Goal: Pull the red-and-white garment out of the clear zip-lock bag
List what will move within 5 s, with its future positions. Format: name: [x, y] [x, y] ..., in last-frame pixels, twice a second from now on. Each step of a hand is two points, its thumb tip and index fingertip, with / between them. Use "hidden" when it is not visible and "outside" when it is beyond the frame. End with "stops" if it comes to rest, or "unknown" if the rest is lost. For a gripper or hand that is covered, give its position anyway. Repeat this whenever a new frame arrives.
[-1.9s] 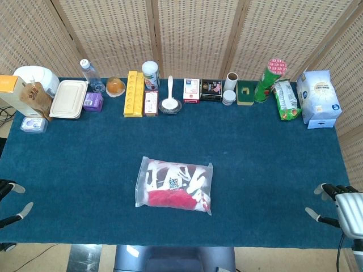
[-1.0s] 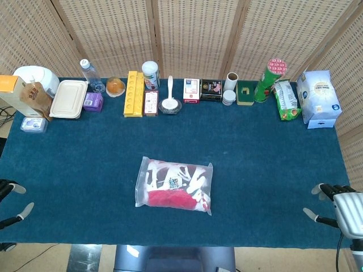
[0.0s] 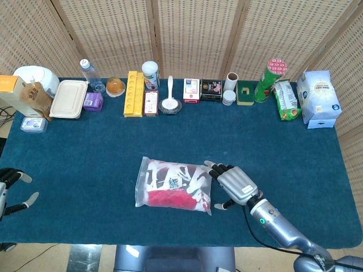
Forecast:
clear zip-lock bag: [174, 185] [174, 185] [176, 184] [177, 182] [178, 181] [177, 183] [180, 190] [181, 197] [173, 198] [170, 200] [169, 200]
red-and-white garment: [176, 185] [176, 185] [177, 184] [178, 182] [179, 181] [178, 183] [181, 190] [182, 198] [174, 198] [171, 201] [170, 200]
left robot hand: [38, 193]/[31, 181] [35, 192]/[28, 180] [29, 194]/[22, 182] [29, 194]/[21, 182] [26, 196]/[18, 184] [27, 197]/[20, 185] [42, 190]/[36, 177] [70, 182]/[68, 168] [105, 189]/[107, 172] [127, 193]/[131, 177] [132, 194]/[142, 174]
right robot hand: [215, 206]/[205, 163] [192, 206]/[176, 169] [190, 197]/[175, 162] [190, 196]/[175, 162] [189, 194]/[173, 162] [185, 195]/[171, 167] [185, 199]/[176, 173] [185, 206]/[180, 179] [179, 207]/[174, 179] [176, 209]/[171, 181] [175, 207]/[170, 181]

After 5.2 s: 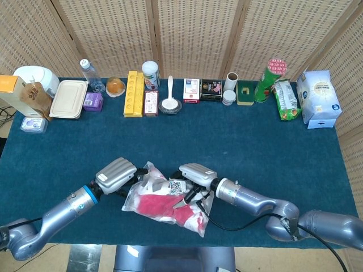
clear zip-lock bag: [169, 199] [171, 198] [169, 194] [174, 188] [179, 186] [189, 181] [195, 180] [187, 188] stops
red-and-white garment: [170, 200] [171, 198] [169, 195] [174, 189] [179, 186] [187, 181] [191, 179] [185, 188] stops
left robot hand: [133, 194]/[147, 172] [137, 189]/[151, 169] [135, 185]/[145, 169] [140, 182]/[145, 169] [146, 180]/[151, 167] [149, 177]/[151, 167] [152, 178]/[154, 168] [152, 179]/[155, 168] [151, 180]/[154, 170] [150, 182]/[152, 172] [150, 183]/[153, 173]
right robot hand: [174, 207]/[170, 180] [175, 205]/[171, 178] [173, 202]/[171, 176] [178, 195]/[177, 172] [184, 193]/[183, 171] [200, 184]/[193, 151] [220, 181]/[213, 145] [229, 189]/[219, 151] [237, 200]/[221, 171] [237, 212]/[216, 194] [230, 219]/[211, 209]

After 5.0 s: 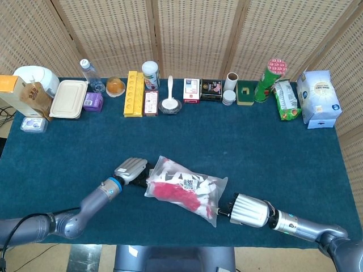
clear zip-lock bag: [185, 190] [185, 190] [186, 190] [186, 190] [187, 190] [187, 190] [187, 188] [195, 183] [207, 179] [217, 179] [221, 175]
red-and-white garment: [184, 190] [183, 190] [183, 190] [184, 190] [185, 190] [185, 190] [182, 188] [176, 179] [162, 167] [148, 159] [149, 159]
left robot hand: [150, 183]/[153, 173] [150, 185]/[152, 175] [150, 185]/[152, 176] [151, 186]/[153, 177] [152, 186]/[154, 177] [152, 186]/[154, 177] [147, 182]/[149, 173] [135, 173]/[136, 164] [116, 159]/[115, 150] [101, 150]/[100, 140] [105, 154]/[104, 136]
right robot hand: [230, 219]/[211, 209] [222, 219]/[210, 212] [210, 219]/[211, 215] [203, 218]/[210, 214] [203, 220]/[210, 213] [203, 219]/[209, 212] [207, 215]/[213, 209] [222, 204]/[228, 200] [240, 193]/[246, 191] [252, 187]/[258, 185] [258, 183]/[261, 172]

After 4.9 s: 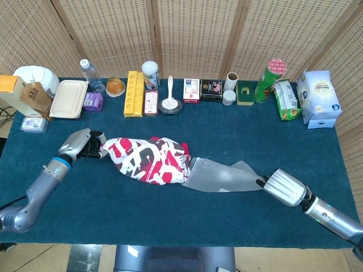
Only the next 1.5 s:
clear zip-lock bag: [221, 177] [219, 169] stops
left robot hand: [105, 154]/[104, 143] [104, 156]/[102, 117] [68, 165]/[57, 124] [34, 183]/[18, 147]
right robot hand: [256, 181]/[263, 180] [261, 189]/[256, 153] [278, 175]/[284, 141] [299, 176]/[311, 156]

